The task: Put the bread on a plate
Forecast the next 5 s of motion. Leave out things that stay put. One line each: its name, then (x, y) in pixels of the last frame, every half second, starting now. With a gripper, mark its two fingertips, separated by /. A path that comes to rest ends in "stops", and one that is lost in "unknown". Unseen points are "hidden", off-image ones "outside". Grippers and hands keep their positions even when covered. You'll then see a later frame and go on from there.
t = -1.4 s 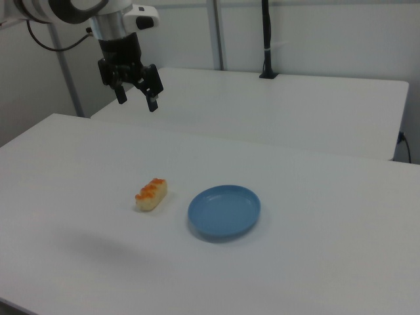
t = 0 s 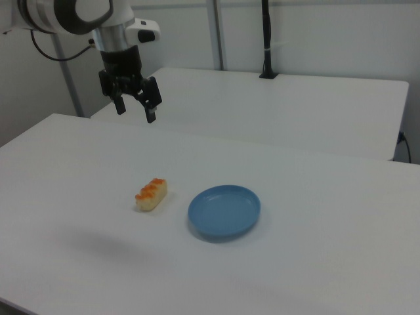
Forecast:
orange-topped bread roll: (152, 194) (152, 194) (152, 194) (152, 194) (152, 194) (152, 194) (152, 193) (154, 190) (175, 185) (203, 178) (218, 197)
gripper: (152, 121)/(125, 114) (161, 139)/(135, 133) (157, 155)/(131, 149) (154, 169)/(130, 163) (156, 187)/(132, 183) (158, 192)/(135, 187) (162, 199)/(141, 195) (157, 200)/(149, 199) (176, 178)/(168, 176) (208, 184)/(201, 181) (222, 206)/(215, 203)

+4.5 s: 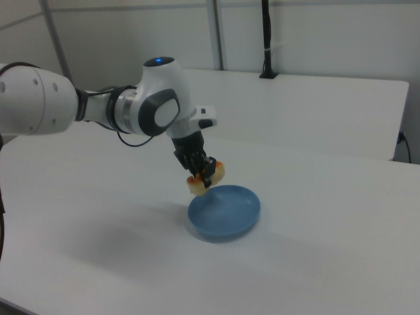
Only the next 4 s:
orange-topped bread roll: (205, 178) (219, 199) (220, 201) stops
gripper: (209, 185)/(202, 182) (222, 207)/(216, 204) (229, 211)/(213, 204) (229, 183)/(208, 174) (182, 130)/(158, 125) (148, 107)/(121, 103) (150, 107)/(120, 105) (154, 108)/(127, 102) (157, 109)/(132, 102)

